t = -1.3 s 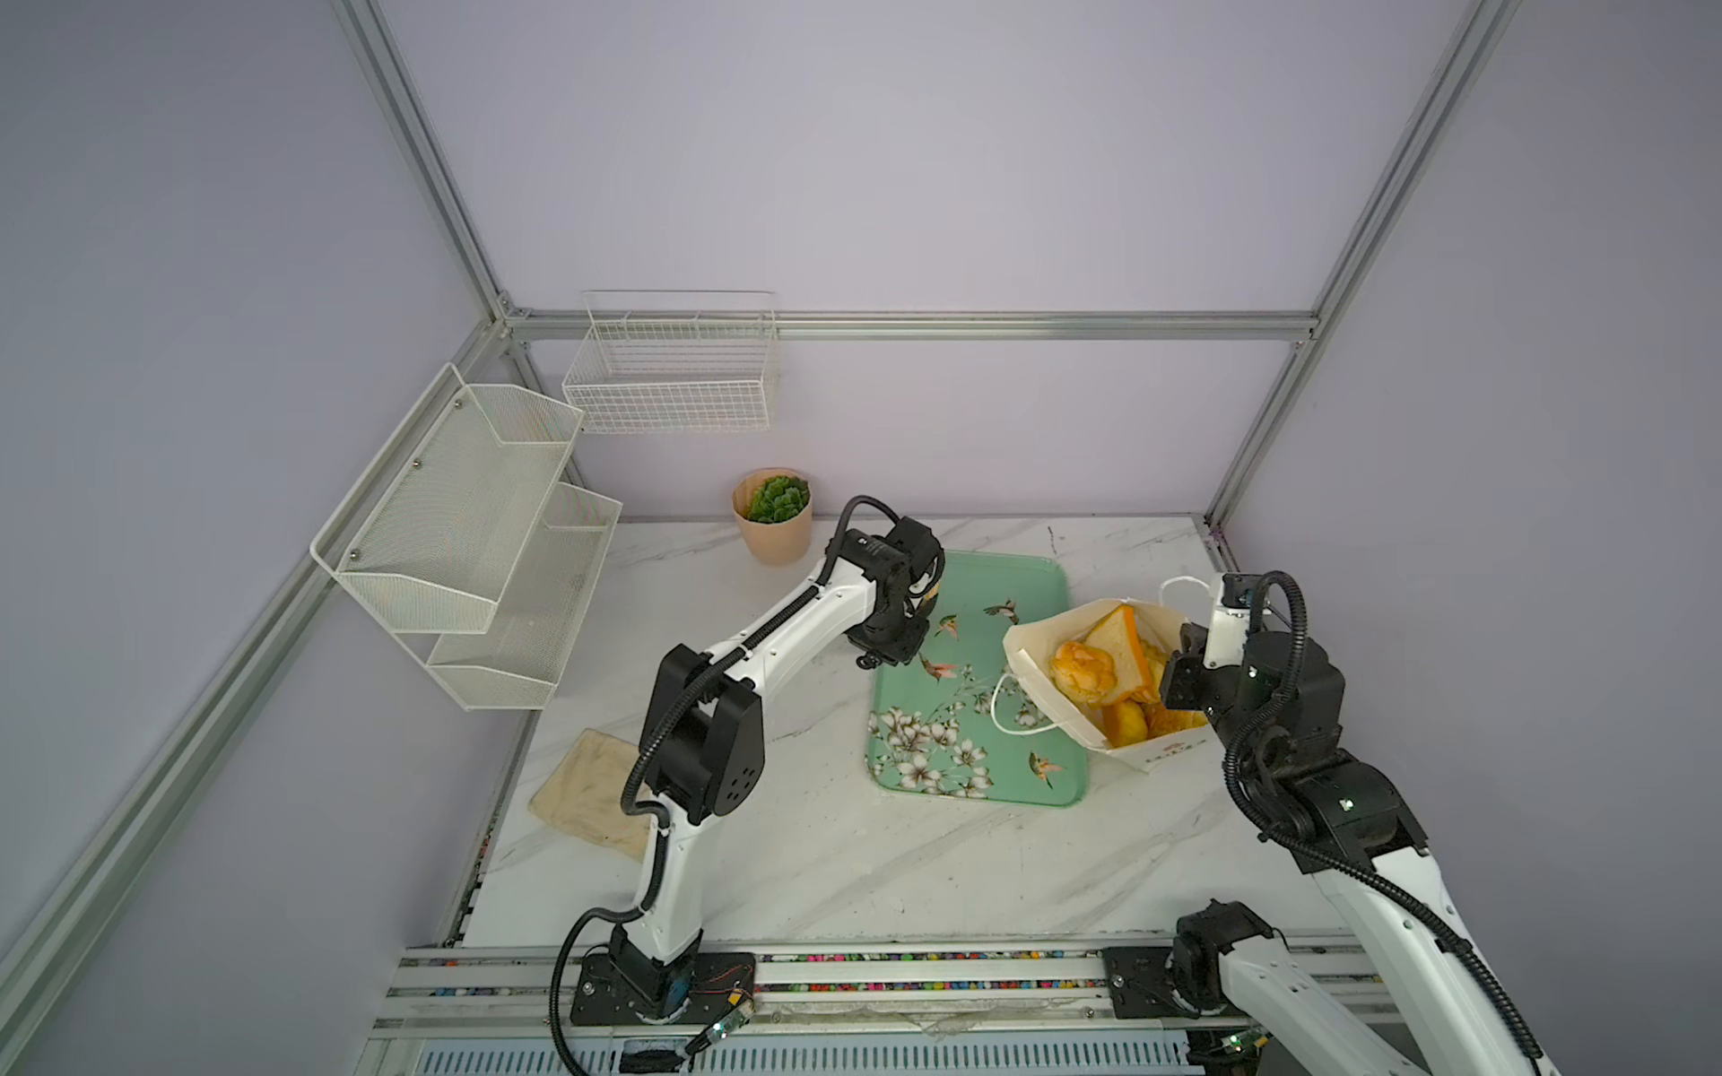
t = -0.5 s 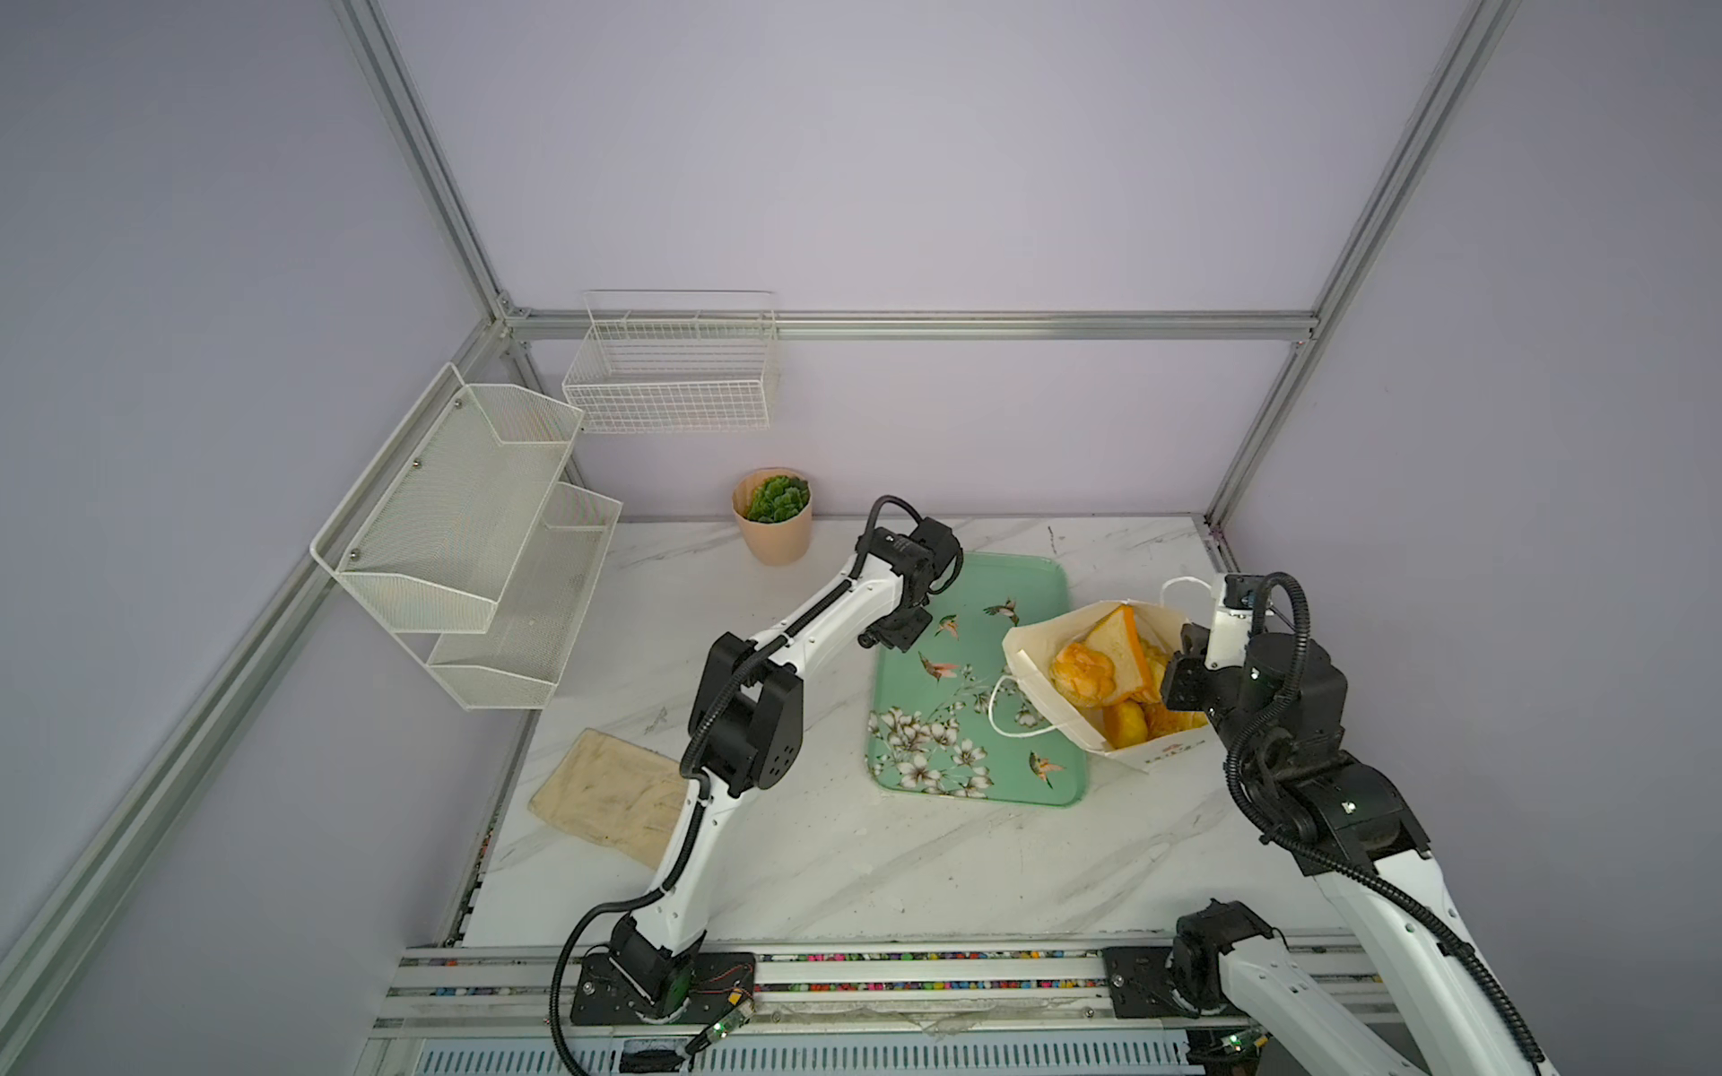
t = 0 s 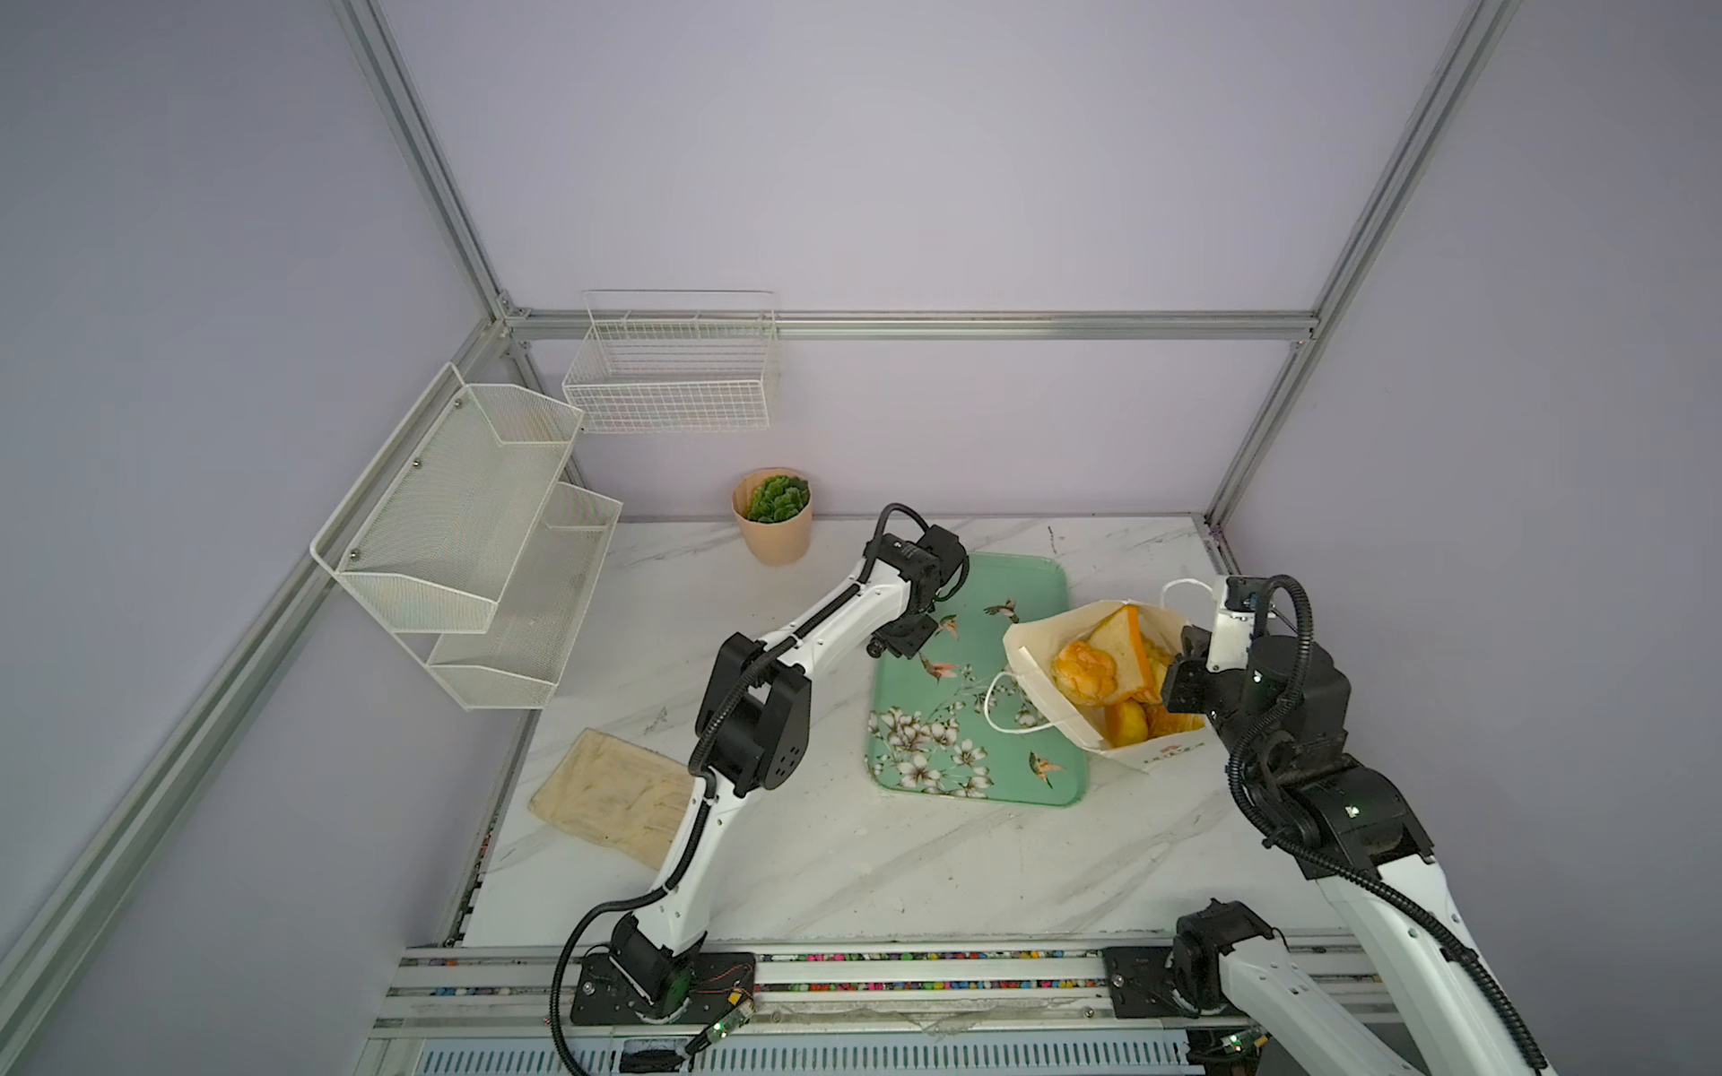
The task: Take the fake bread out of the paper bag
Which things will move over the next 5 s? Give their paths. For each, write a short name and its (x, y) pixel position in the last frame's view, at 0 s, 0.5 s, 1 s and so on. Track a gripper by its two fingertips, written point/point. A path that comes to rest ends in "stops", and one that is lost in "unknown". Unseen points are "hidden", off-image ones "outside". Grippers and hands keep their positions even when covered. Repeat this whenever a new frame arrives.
robot's left gripper: (881, 631)/(896, 644) (881, 626)/(903, 644) (888, 608)/(909, 622) (888, 608)/(909, 619) (946, 724)/(968, 739) (1046, 746)/(1070, 752) (1076, 736)/(1109, 736) (1072, 734)/(1108, 733) (1066, 721)/(1086, 722) (1055, 716)/(1080, 716) (1077, 747)/(1113, 748)

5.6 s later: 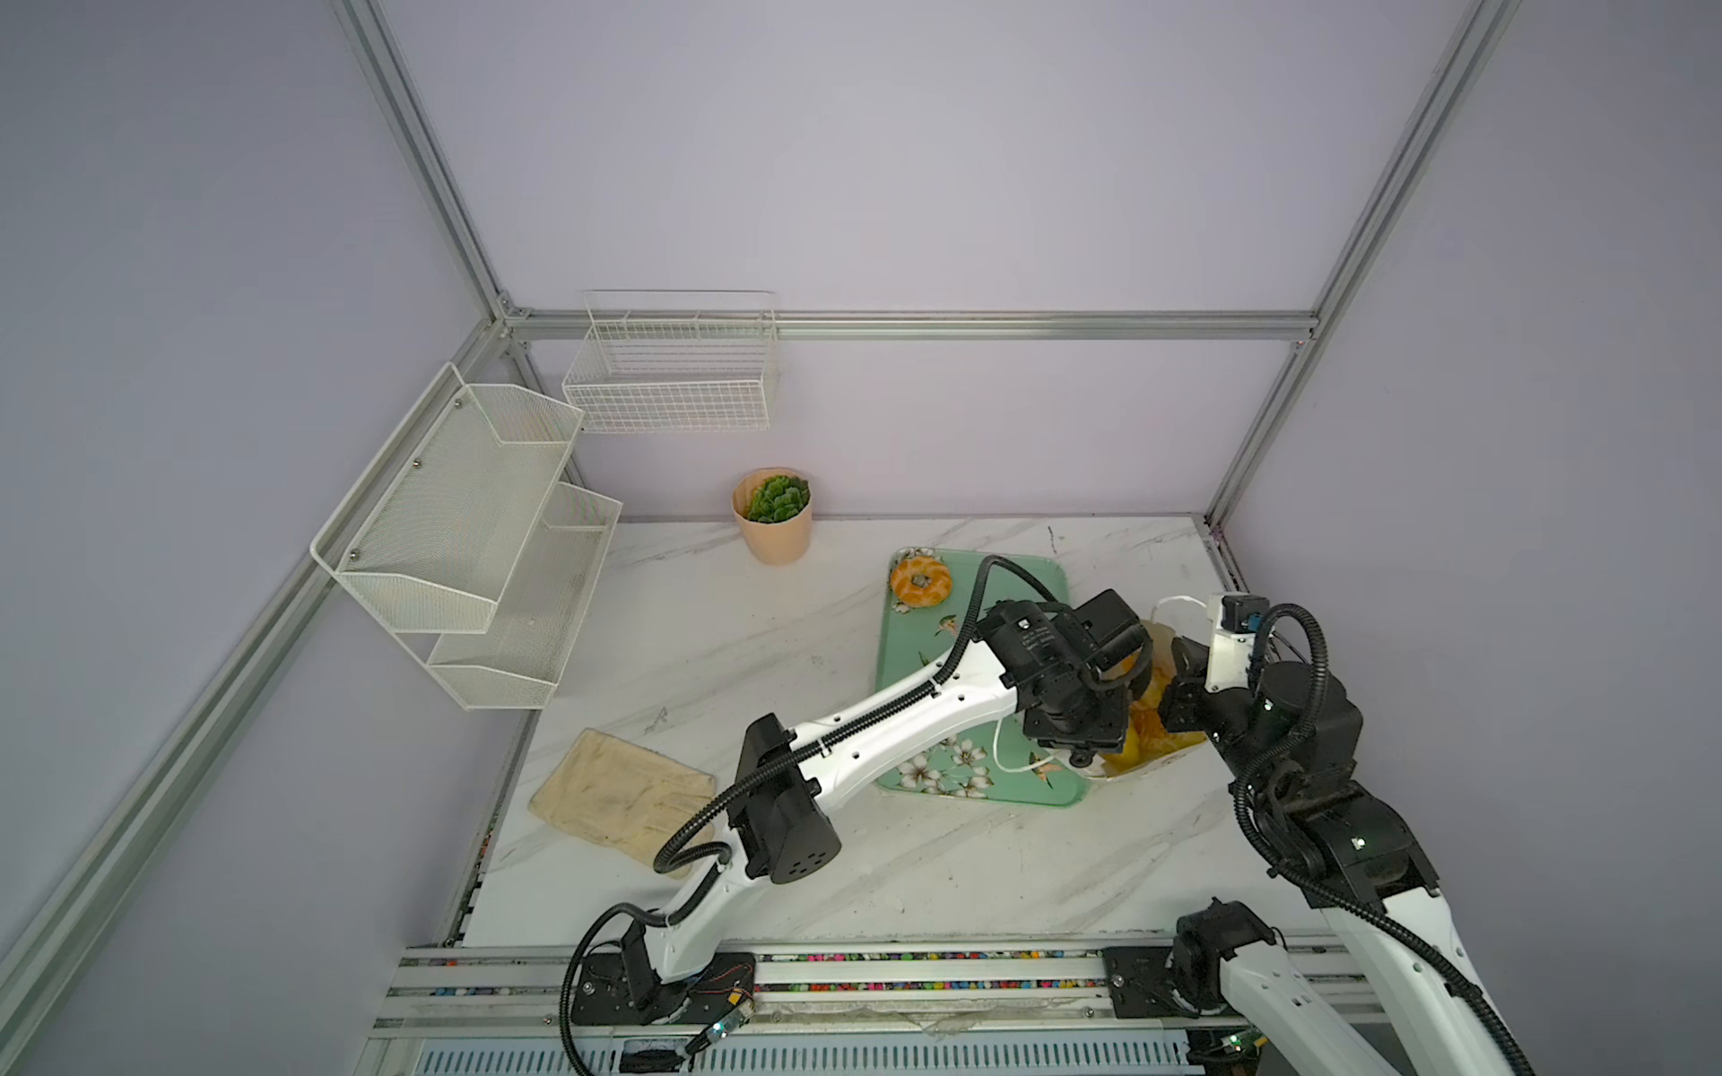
white paper bag: (1119, 699) (1119, 698) (1119, 694) (1120, 689) (1123, 675) (1127, 662) stops
toast slice: hidden hidden hidden (1105, 661) (1099, 629) (1094, 598) (1079, 579) (1076, 546) (1031, 504) (1003, 527) (1000, 568)
long ridged bread: (1154, 707) (1153, 706) (1151, 702) (1148, 697) (1142, 687) (1137, 677) stops
robot's left gripper: (1082, 743)/(1120, 745) (1091, 752)/(1109, 754) (1071, 721)/(1089, 723) (1074, 723)/(1092, 727) (1054, 694)/(1072, 698) (1038, 658)/(1056, 661) (1026, 627)/(1043, 629) (1021, 587)/(1037, 588) (980, 548)/(996, 547) (962, 568)/(976, 567) (969, 600)/(981, 598)
robot's right gripper: (1175, 642)/(1176, 641) (1175, 642)/(1176, 642) (1175, 641)/(1177, 641) (1173, 640)/(1175, 639) (1172, 631)/(1174, 631) (1168, 612)/(1170, 612) stops

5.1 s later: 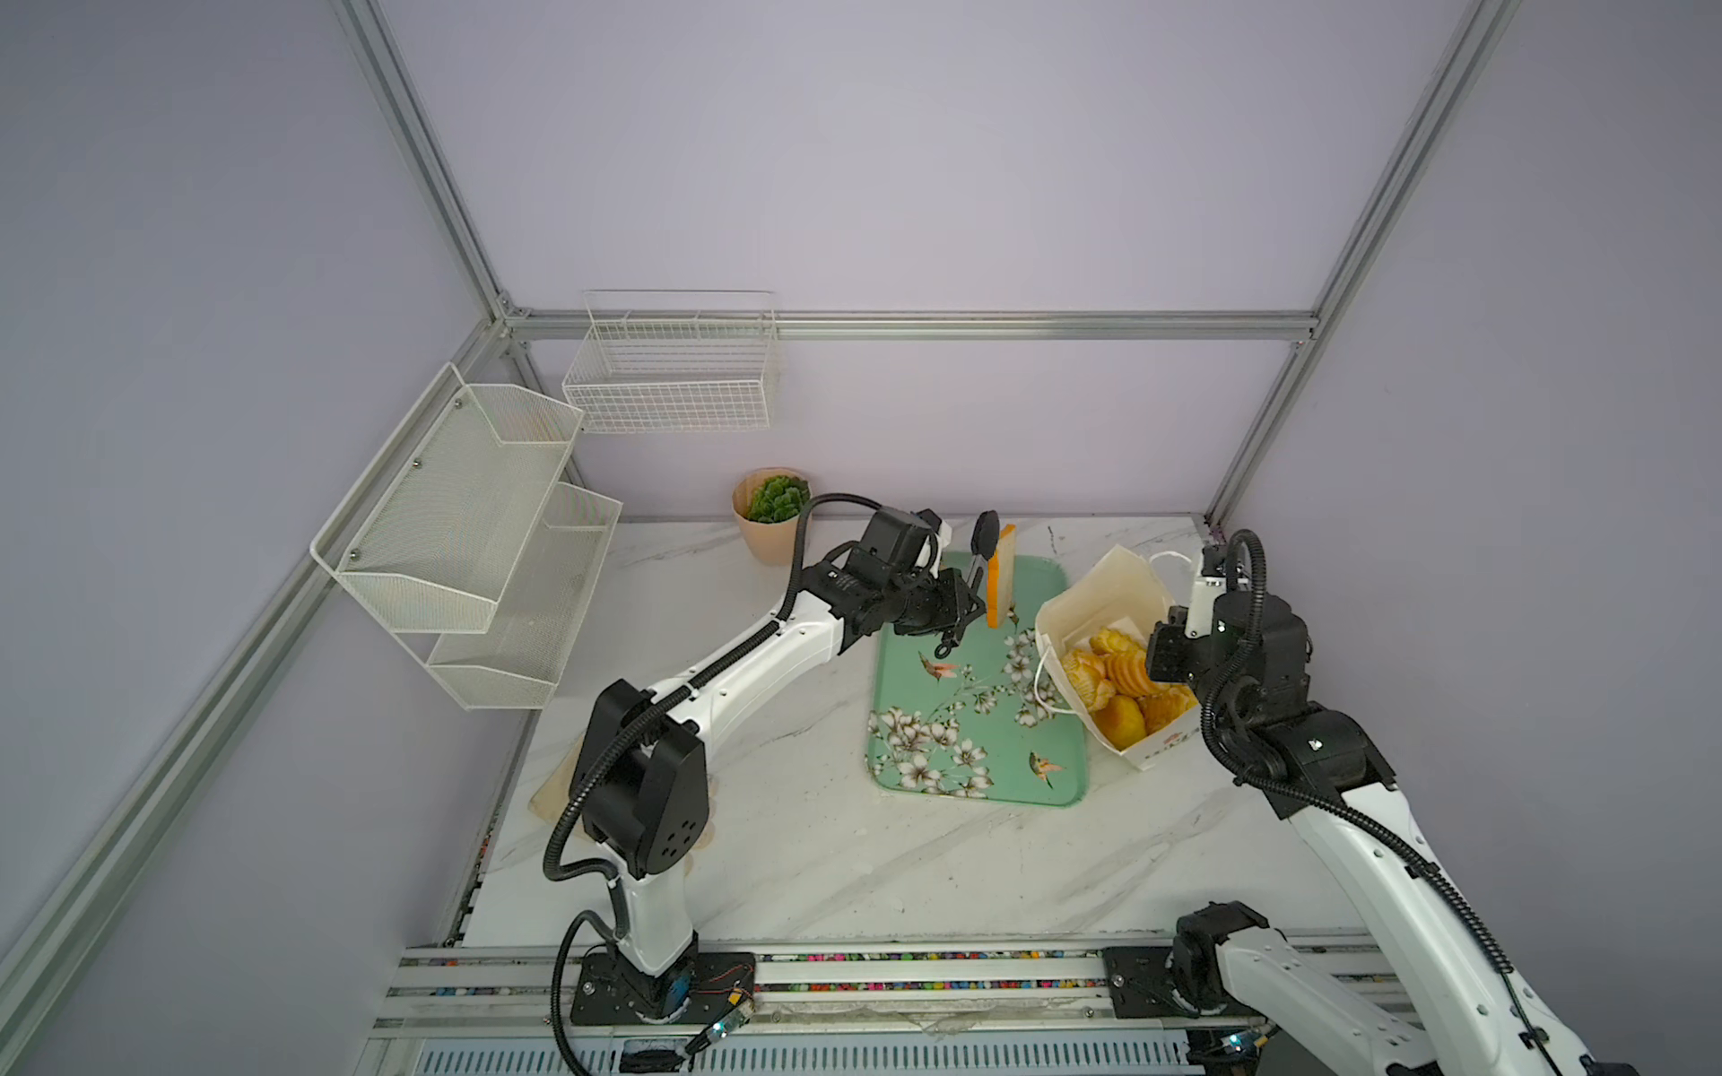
white paper bag: (1119, 656) (1119, 656) (1119, 656) (1119, 658) (1118, 660) (1111, 666) (1105, 674) (1120, 639) (1110, 623) (1102, 669) (1093, 690)
toast slice: (1001, 576) (965, 612) (941, 627) (931, 637) (925, 646) (923, 646) (923, 646) (923, 646) (923, 646) (923, 646) hidden
round golden bun: (1087, 678) (1087, 678) (1087, 678) (1087, 678) (1086, 678) (1080, 683) (1079, 687) (1104, 662) (1106, 635) (1108, 662) (1101, 675)
long ridged bread: (1135, 672) (1135, 672) (1135, 672) (1135, 672) (1135, 673) (1132, 676) (1132, 674) (1147, 643) (1140, 628) (1134, 658) (1128, 664)
yellow oval bread: (1119, 718) (1119, 718) (1119, 718) (1119, 718) (1119, 719) (1116, 723) (1121, 726) (1152, 702) hidden (1152, 705) (1147, 707)
robot's left gripper: (971, 610)/(983, 608) (921, 660)/(931, 655) (903, 676)/(913, 671) (884, 697)/(895, 692) (861, 711)/(883, 701) (853, 707)/(868, 703) (875, 650)/(891, 651) (904, 642)/(919, 646) (920, 645)/(934, 649) (939, 629)/(952, 635) (967, 700)/(982, 711)
robot's right gripper: (1172, 611)/(1173, 611) (1172, 611)/(1173, 611) (1172, 611)/(1173, 611) (1172, 612)/(1174, 612) (1171, 614)/(1172, 614) (1169, 616)/(1171, 616) (1183, 616)/(1185, 615) (1212, 546)/(1214, 546) (1174, 575)/(1175, 575) (1152, 621)/(1154, 621) (1134, 630)/(1135, 630)

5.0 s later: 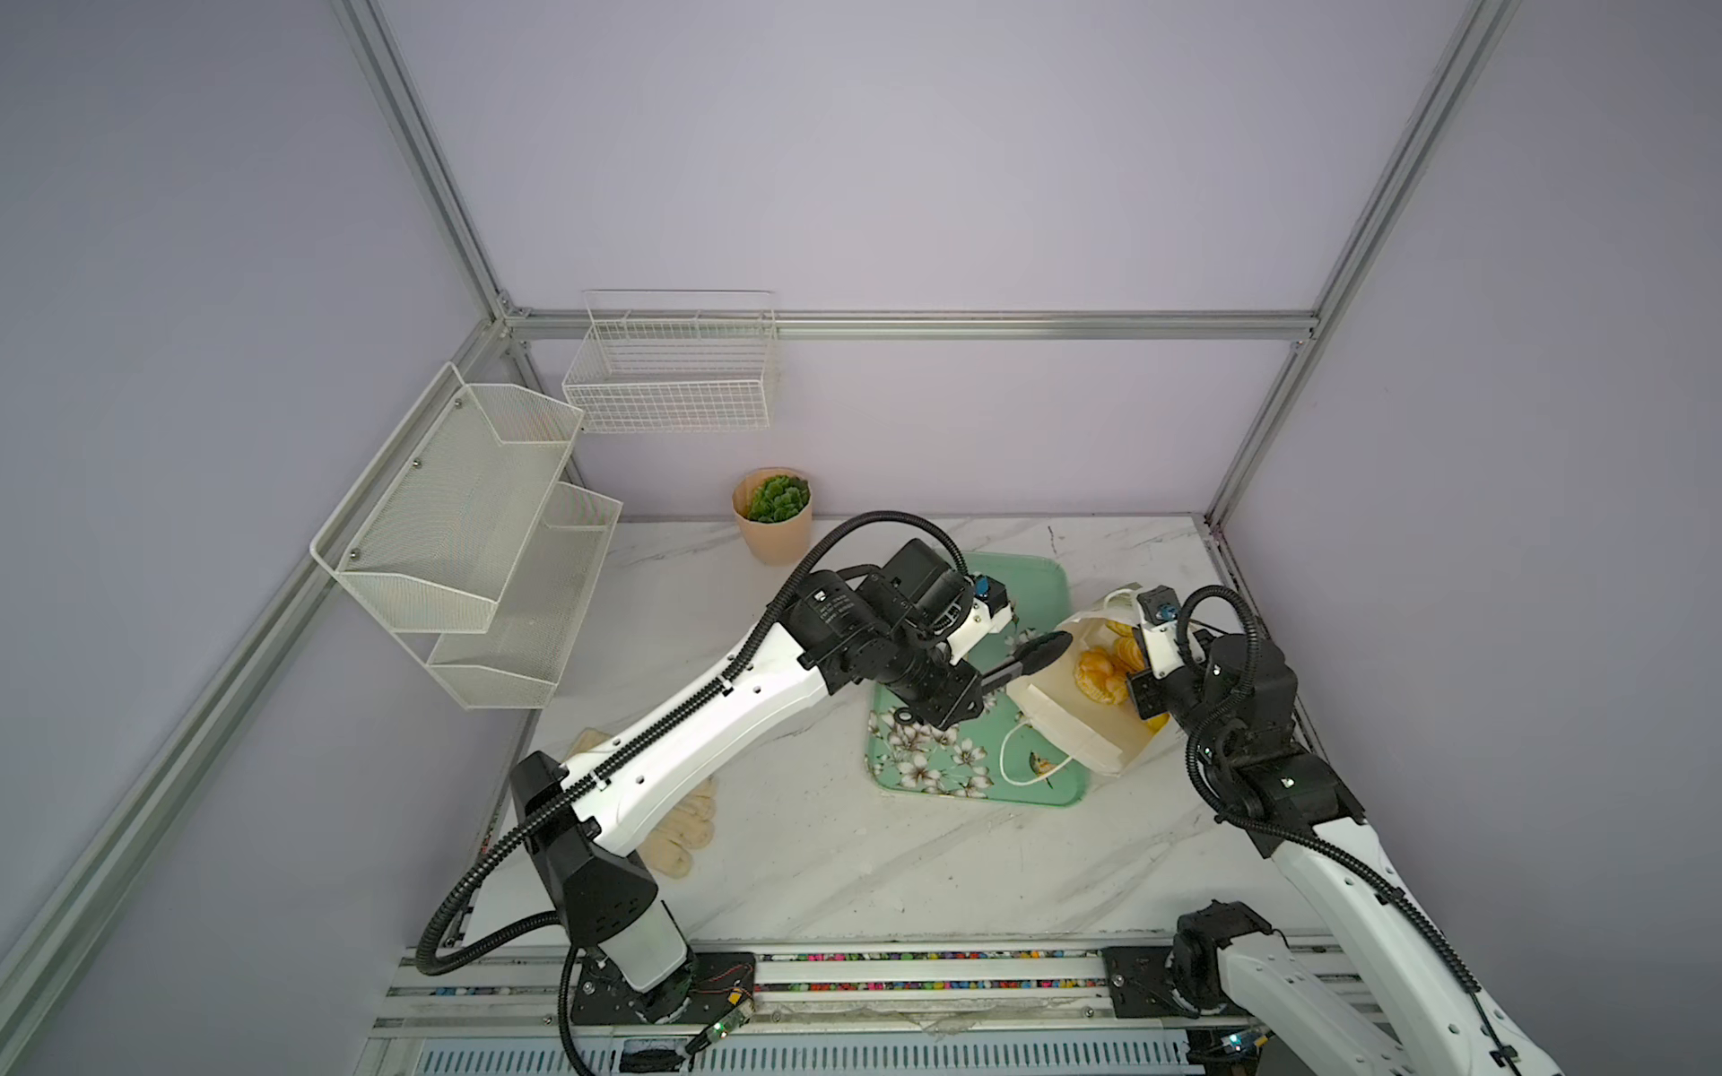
round golden bun: (1101, 675) (1098, 678) (1098, 678) (1095, 678) (1095, 675) (1095, 671) (1096, 658) (1081, 647) (1043, 641) (975, 649) (926, 664)
robot's left gripper: (967, 702)/(982, 714) (990, 752)/(1009, 772) (1008, 722)/(1029, 748) (1005, 712)/(1029, 738) (1021, 710)/(1045, 735) (1033, 711)/(1046, 726) (1023, 687)/(1035, 701) (1004, 701)/(1017, 715) (959, 710)/(972, 724) (900, 737)/(915, 749) (865, 757)/(880, 765)

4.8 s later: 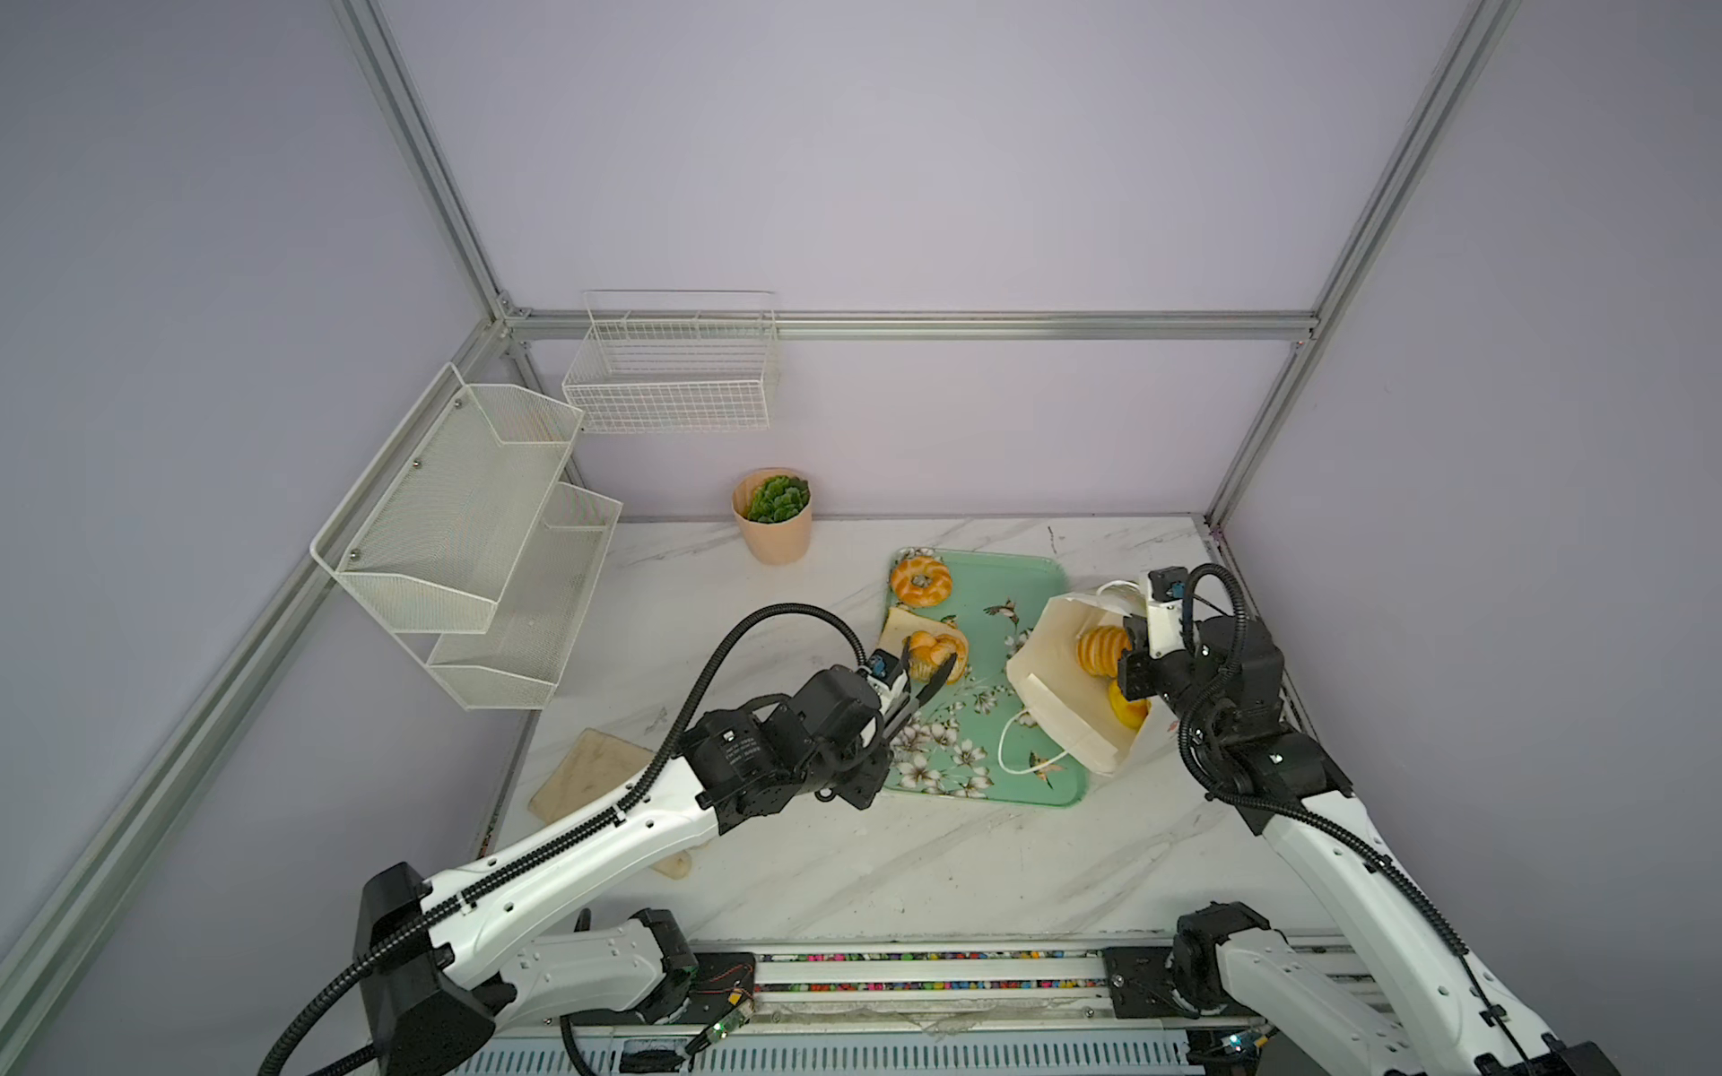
round golden bun: (934, 656) (917, 673) (910, 675) (909, 675) (908, 684) stops
robot's left gripper: (872, 745)/(887, 755) (869, 764)/(883, 771) (867, 763)/(882, 769) (872, 755)/(887, 762) (851, 778)/(877, 790) (840, 787)/(869, 800) (829, 787)/(857, 801) (871, 747)/(888, 757) (960, 761)/(972, 777) (998, 729)/(1007, 750) (997, 696)/(1009, 727)
robot's right gripper: (1128, 620)/(1129, 619) (1130, 620)/(1130, 620) (1130, 620)/(1130, 620) (1130, 620)/(1130, 620) (1129, 620)/(1130, 620) (1128, 620)/(1129, 620) (1127, 623)/(1128, 623) (1120, 634)/(1121, 633) (1111, 645)/(1112, 644) (1104, 649)/(1105, 649) (1098, 652)/(1099, 651)

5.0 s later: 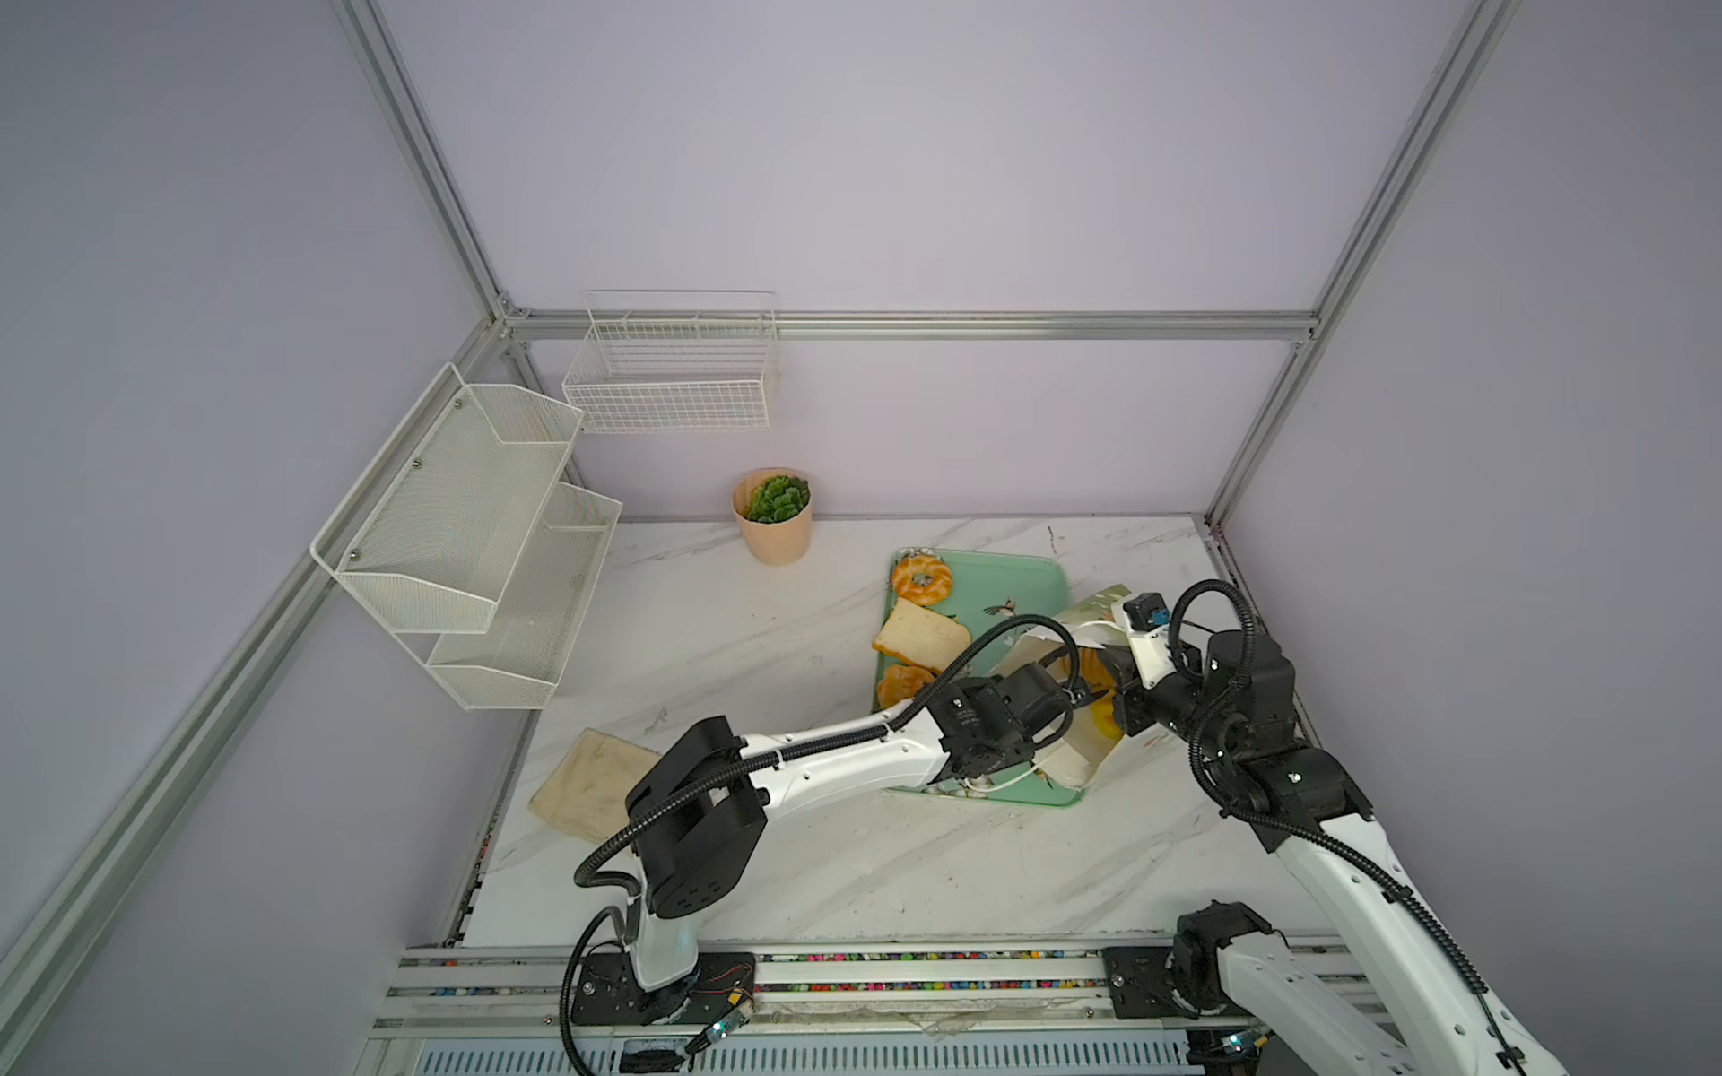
long ridged bread: (1103, 672) (1100, 672) (1098, 672) (1097, 668) (1091, 656) (1085, 652) (1080, 651) (1074, 662) (1066, 675) (1068, 666) (1063, 659)
robot's left gripper: (997, 696)/(1009, 727) (1007, 694)/(1017, 725) (1009, 693)/(1020, 723) (1014, 695)/(1023, 718) (1017, 691)/(1024, 707) (1000, 700)/(1007, 716) (988, 704)/(995, 721) (972, 717)/(978, 734) (963, 729)/(968, 746) (959, 720)/(964, 738) (951, 713)/(956, 732)
robot's right gripper: (1098, 652)/(1099, 651) (1097, 652)/(1098, 652) (1097, 653)/(1098, 652) (1096, 653)/(1097, 652) (1111, 642)/(1111, 642) (1118, 635)/(1119, 635) (1122, 632)/(1123, 632) stops

